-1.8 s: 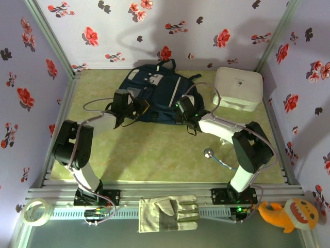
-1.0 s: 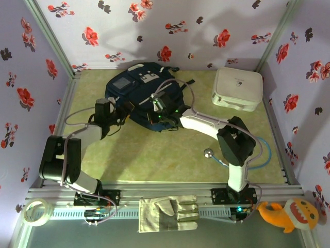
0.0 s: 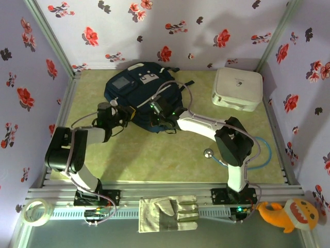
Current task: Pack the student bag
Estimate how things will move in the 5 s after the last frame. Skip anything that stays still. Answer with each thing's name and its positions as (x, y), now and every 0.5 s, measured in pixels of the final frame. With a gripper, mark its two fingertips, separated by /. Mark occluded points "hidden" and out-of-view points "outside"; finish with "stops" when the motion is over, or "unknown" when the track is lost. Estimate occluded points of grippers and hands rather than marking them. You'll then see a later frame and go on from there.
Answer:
navy blue backpack: (143, 96) (143, 96) (143, 96) (145, 99) (148, 103) (146, 104) (145, 103) (144, 103) stops
robot's left gripper: (135, 110)/(135, 110) (134, 112)/(134, 111) (134, 112)/(134, 111) (134, 112)/(134, 112) (120, 108)/(121, 106) (109, 117)/(114, 109) (114, 118)/(116, 112) (121, 117)/(122, 111) (123, 116)/(124, 113) (122, 116)/(122, 115) (121, 117)/(121, 116)
robot's right gripper: (155, 117)/(155, 117) (157, 118)/(161, 117) (162, 117)/(162, 117) (173, 113)/(173, 113) (151, 122)/(151, 122) (141, 119)/(141, 119) (138, 119)/(138, 119) (138, 119)/(138, 119) (138, 119)/(138, 119) (154, 119)/(155, 119) (164, 115)/(164, 115)

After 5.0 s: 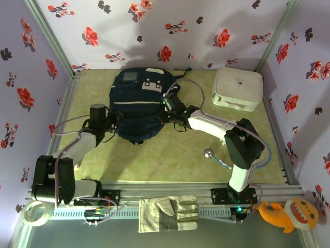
navy blue backpack: (142, 104) (142, 104) (142, 104) (142, 104) (142, 104) (142, 104) (142, 104) (143, 105) (143, 111) (144, 111) (145, 113)
robot's left gripper: (121, 117)/(121, 116) (123, 113)/(133, 109) (139, 106)/(150, 112) (145, 106)/(151, 113) (146, 106)/(151, 114) (144, 103)/(150, 111) (145, 106)/(151, 113) (149, 109)/(150, 110) (150, 115)/(150, 116) (150, 116)/(151, 117) (151, 118)/(151, 118)
robot's right gripper: (164, 115)/(164, 115) (161, 113)/(161, 113) (160, 113)/(160, 113) (160, 113)/(161, 113) (161, 113)/(161, 113) (160, 113)/(161, 113) (160, 113)/(160, 113) (164, 113)/(164, 113) (169, 110)/(170, 110) (171, 104)/(171, 104) (175, 101)/(178, 100)

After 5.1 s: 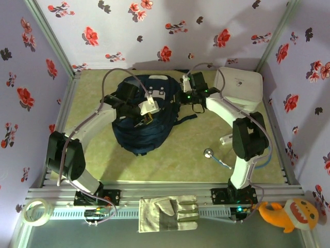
robot's left gripper: (151, 119)/(151, 119) (151, 121)/(151, 121) (150, 120)/(151, 121) (150, 122)/(150, 122) (150, 122)/(150, 122) (150, 121)/(150, 122) (149, 121)/(149, 121) (148, 120)/(149, 121) (148, 120)/(148, 120) (149, 120)/(149, 121) (146, 114)/(150, 120)
robot's right gripper: (176, 99)/(179, 99) (170, 97)/(178, 97) (158, 106)/(166, 106) (155, 112)/(162, 111) (158, 115)/(163, 114) (157, 115)/(164, 113) (157, 120)/(163, 116) (161, 121)/(163, 119) (161, 121)/(162, 121) (160, 126)/(160, 126) (167, 124)/(175, 121)

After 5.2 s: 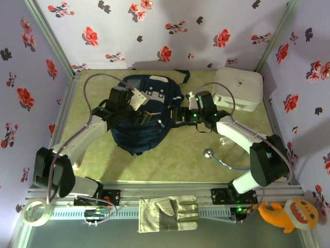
robot's left gripper: (140, 106)/(149, 114) (122, 112)/(136, 111) (127, 128)/(137, 123) (124, 120)/(133, 114) (132, 125)/(144, 122) (149, 124)/(159, 123) (148, 125)/(155, 125) (150, 126)/(153, 126) (147, 126)/(154, 126) (148, 127)/(151, 127) (145, 127)/(145, 127)
robot's right gripper: (172, 114)/(181, 115) (163, 102)/(169, 106) (160, 105)/(164, 107) (160, 108)/(160, 108) (158, 107)/(159, 107) (158, 107)/(158, 107) (158, 108)/(159, 108) (158, 108)/(158, 108) (158, 108)/(158, 108) (158, 108)/(158, 108) (161, 106)/(162, 107)

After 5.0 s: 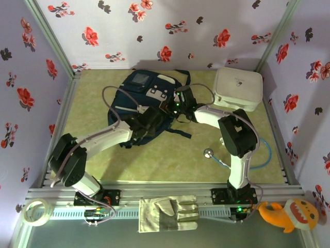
navy blue backpack: (144, 107) (149, 109) (157, 112) (157, 112) (157, 112) (158, 109) (160, 106) stops
robot's left gripper: (145, 127)/(145, 127) (145, 126)/(145, 126) (164, 125)/(164, 125) (165, 125)/(165, 125) (165, 125)/(165, 125) (156, 126)/(156, 126) (142, 123)/(142, 123) (156, 124)/(156, 124) (155, 125)/(155, 125) (147, 120)/(147, 120) (137, 115)/(143, 117)
robot's right gripper: (161, 106)/(161, 107) (169, 102)/(173, 105) (176, 109)/(180, 113) (179, 112)/(180, 114) (178, 113)/(180, 115) (182, 107)/(182, 107) (184, 99)/(188, 102) (184, 107)/(190, 113) (184, 109)/(185, 111) (184, 108)/(185, 109) (190, 102)/(200, 108)

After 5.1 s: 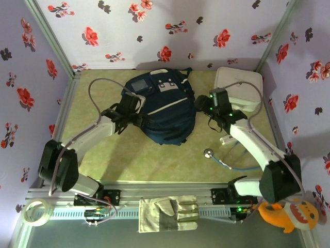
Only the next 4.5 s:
small white stapler: (229, 138) hidden hidden hidden hidden hidden hidden hidden (199, 111) (185, 102)
robot's left gripper: (134, 113)/(144, 117) (121, 105)/(140, 109) (121, 107)/(140, 112) (123, 108)/(142, 113) (142, 107)/(158, 117) (164, 113)/(170, 122) (166, 114)/(168, 117) (166, 113)/(166, 113) (165, 99)/(165, 100) (169, 95)/(170, 95)
robot's right gripper: (199, 101)/(210, 109) (219, 131)/(230, 141) (221, 135)/(229, 144) (224, 139)/(228, 144) (221, 131)/(225, 136) (216, 128)/(220, 133) (214, 128)/(219, 132) (212, 125)/(217, 130) (192, 117)/(197, 119) (181, 108)/(186, 111)

